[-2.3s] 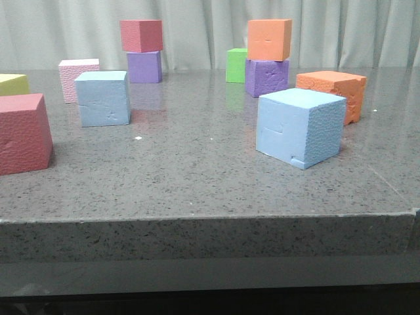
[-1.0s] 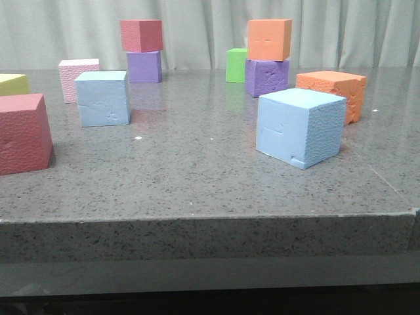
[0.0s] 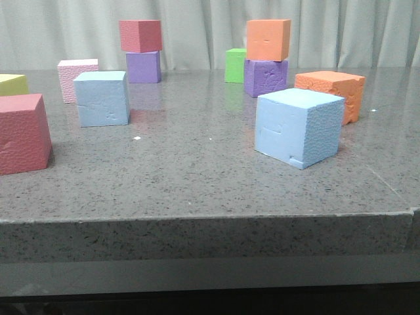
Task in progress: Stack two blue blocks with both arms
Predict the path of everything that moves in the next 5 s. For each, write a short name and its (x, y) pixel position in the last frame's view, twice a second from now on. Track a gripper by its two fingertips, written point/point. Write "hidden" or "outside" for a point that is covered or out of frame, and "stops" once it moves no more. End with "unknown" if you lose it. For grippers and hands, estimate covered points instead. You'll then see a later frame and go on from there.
light blue foam block: (301, 127) (301, 127) (301, 127) (301, 127) (301, 127) (301, 127) (300, 122) (232, 91) (188, 124) (180, 137) (179, 137)
robot's right gripper: outside outside outside outside (254, 33)/(302, 42) (250, 87)/(296, 91) (264, 95)/(299, 96) (204, 33)/(241, 40) (143, 101)/(184, 101) (131, 17)/(190, 31) outside

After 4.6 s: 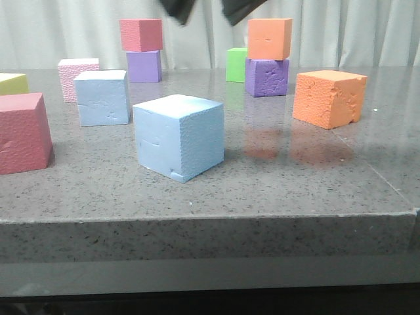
light blue foam block: (103, 98) (103, 98) (103, 98) (103, 98) (103, 98) (103, 98) (106, 98) (103, 60) (99, 14) (128, 17) (157, 55)
robot's left gripper: outside outside outside outside outside (92, 40)/(141, 32) (101, 60)/(144, 53) (102, 35)/(135, 29) outside outside (161, 4)/outside
robot's right gripper: outside/(208, 0) outside outside outside stops

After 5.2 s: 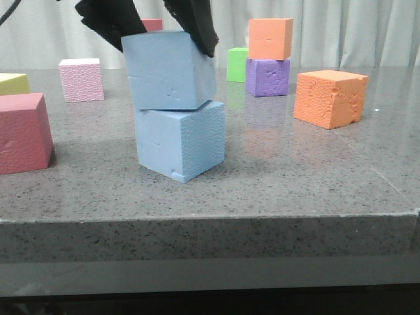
robot's left gripper: (163, 13)/outside (160, 15)/outside (154, 3)/outside outside outside outside outside outside outside outside outside

